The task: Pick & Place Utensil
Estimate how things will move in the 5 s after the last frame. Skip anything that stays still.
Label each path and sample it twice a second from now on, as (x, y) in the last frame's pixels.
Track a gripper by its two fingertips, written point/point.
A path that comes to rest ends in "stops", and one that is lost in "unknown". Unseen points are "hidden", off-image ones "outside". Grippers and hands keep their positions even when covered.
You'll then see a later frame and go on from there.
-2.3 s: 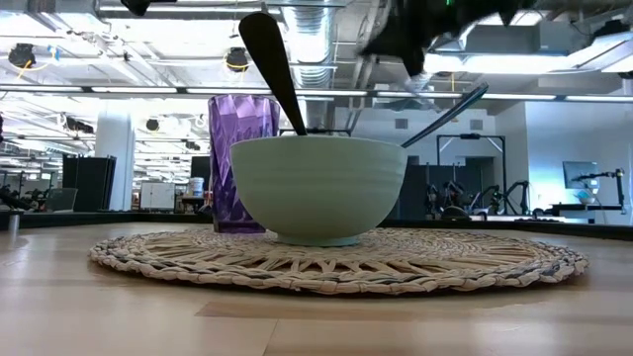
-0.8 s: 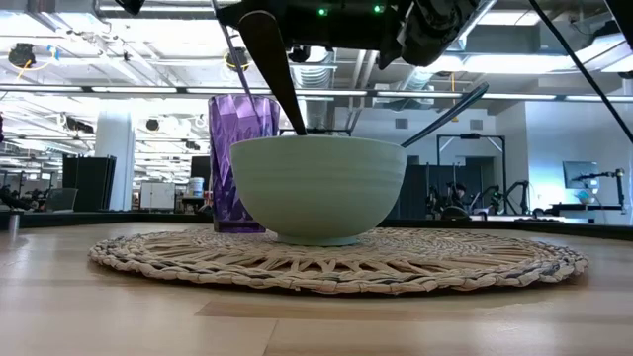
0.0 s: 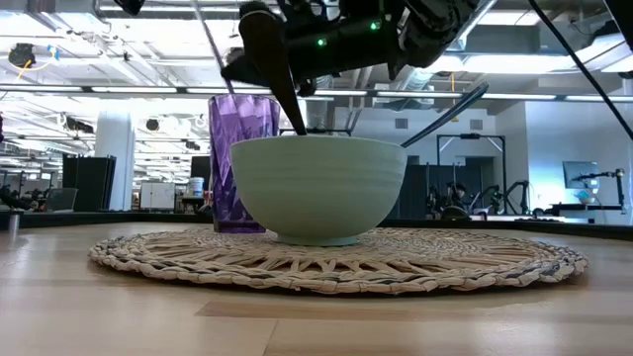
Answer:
purple straw: (220, 61) (233, 91) (233, 96) (231, 99) stops
robot's left gripper: outside outside (154, 3)/outside (141, 4)/outside (160, 26)/(152, 19) (166, 54)/(159, 49) (166, 68)/(159, 63) (166, 66)/(159, 61) (166, 66)/(159, 60) (167, 68)/(160, 62) (170, 82)/(163, 78)
robot's right gripper: (223, 71)/(226, 72) (232, 38)/(241, 44) outside outside/(430, 4) (471, 15)/(467, 25) (496, 16)/(490, 25) (506, 37)/(500, 45) (503, 64)/(496, 72) (502, 79)/(495, 85) stops

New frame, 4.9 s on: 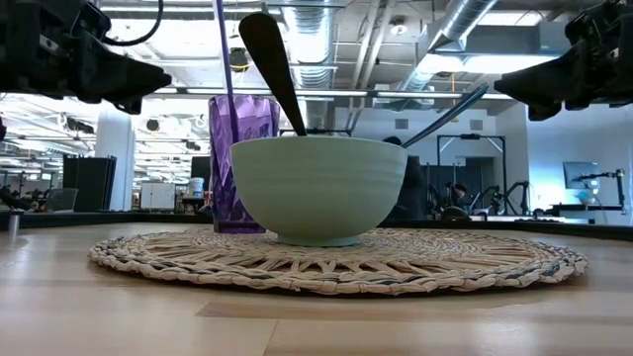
robot's left gripper: (170, 80)/(163, 75) (172, 103)/(165, 99) (172, 124)/(165, 122) (173, 129)/(167, 124) (181, 129)/(177, 126) (180, 112)/(176, 108) (174, 99)/(171, 94) (176, 108)/(173, 105) (175, 104)/(173, 100) stops

